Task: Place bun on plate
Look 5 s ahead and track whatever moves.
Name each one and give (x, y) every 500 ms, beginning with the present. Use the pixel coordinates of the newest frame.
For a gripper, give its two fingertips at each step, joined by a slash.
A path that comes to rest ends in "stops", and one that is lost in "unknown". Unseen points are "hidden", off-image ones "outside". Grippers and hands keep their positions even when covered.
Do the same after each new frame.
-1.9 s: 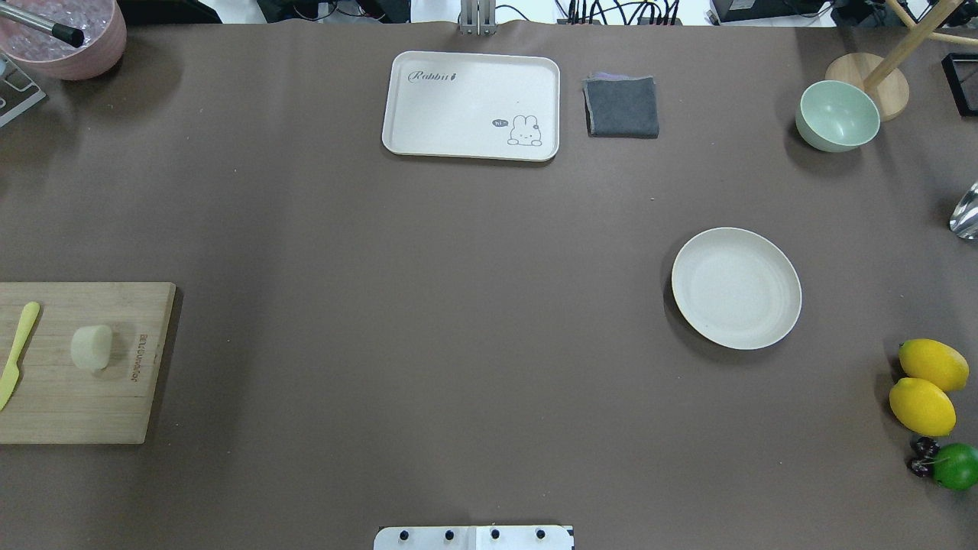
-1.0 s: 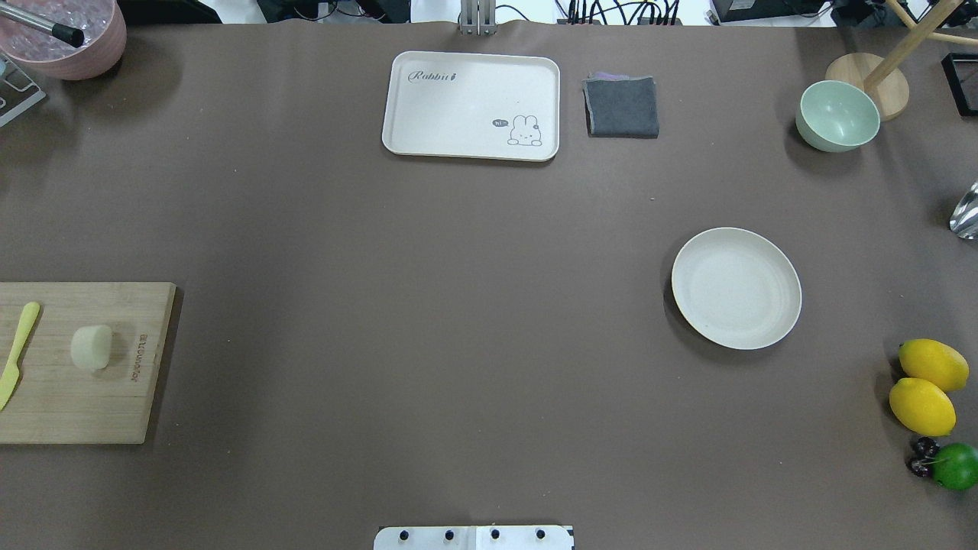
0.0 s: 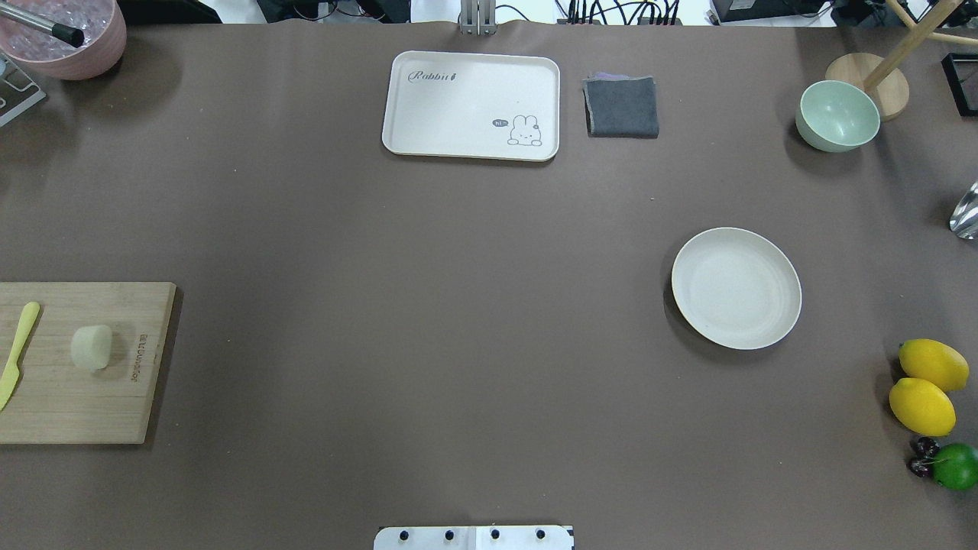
round cream plate: (737, 287) (737, 287) (737, 287) (735, 290) (732, 295) (701, 300) (610, 305) (519, 310) (446, 318) (431, 326) (434, 327)
robot's left gripper: outside outside outside outside outside outside outside outside outside outside outside/(31, 224)
robot's right gripper: outside (939, 260)/outside (827, 270)/(874, 278) (776, 283)/(812, 292) (785, 301)/(792, 302) (777, 299)/(779, 300) (691, 286)/(693, 287) (568, 303)/(570, 304) (502, 331)/(505, 332) (491, 312)/(524, 324) (557, 241)/(617, 263)

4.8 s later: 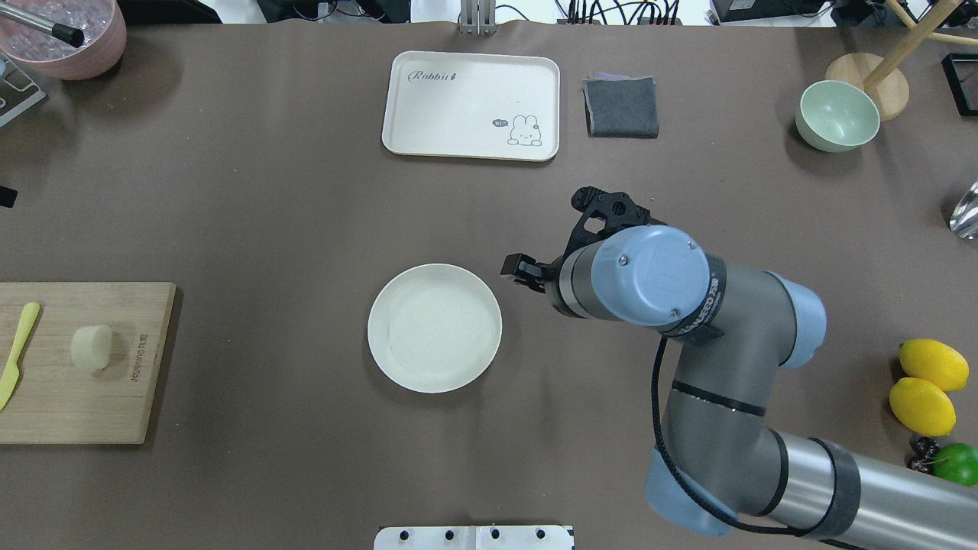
white steamed bun: (92, 347) (92, 347) (92, 347) (92, 347) (97, 347) (160, 322) (280, 322) (413, 330) (442, 335) stops
robot's left gripper: outside/(7, 196) (8, 268)/(61, 279) (46, 322)/(100, 331) (61, 332)/(100, 340) (82, 335)/(105, 340) (140, 316)/(159, 319) (274, 287)/(292, 287) (413, 314)/(433, 313) (432, 327)/(454, 326) (412, 320)/(467, 317) (327, 275)/(389, 276)
robot's right gripper: (521, 275)/(578, 296) (645, 198)/(709, 214) (784, 163)/(850, 169) (820, 160)/(887, 164) (822, 159)/(889, 163) (834, 154)/(902, 159) (925, 175)/outside outside outside outside outside

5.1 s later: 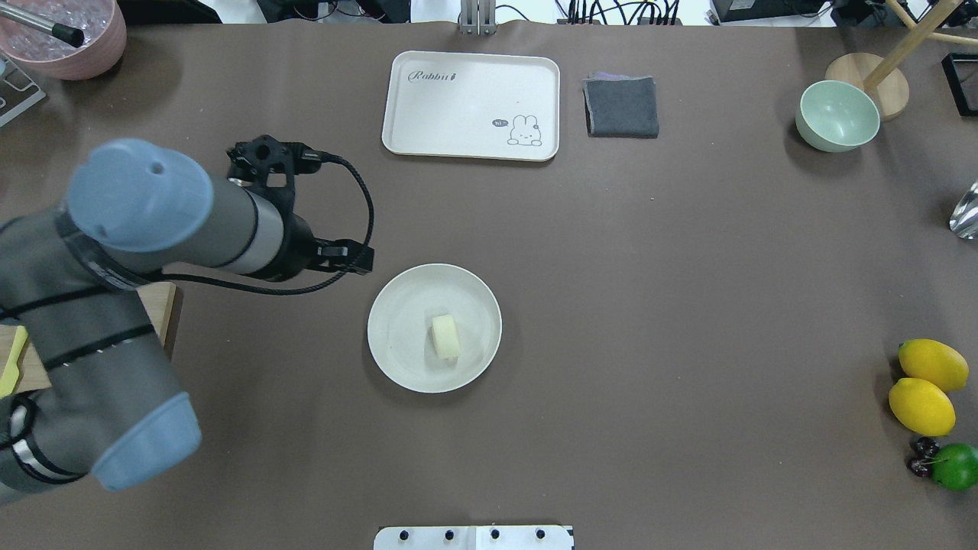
robot's left gripper: (300, 261)/(364, 264) (64, 152)/(130, 179) outside outside outside outside outside outside outside outside outside

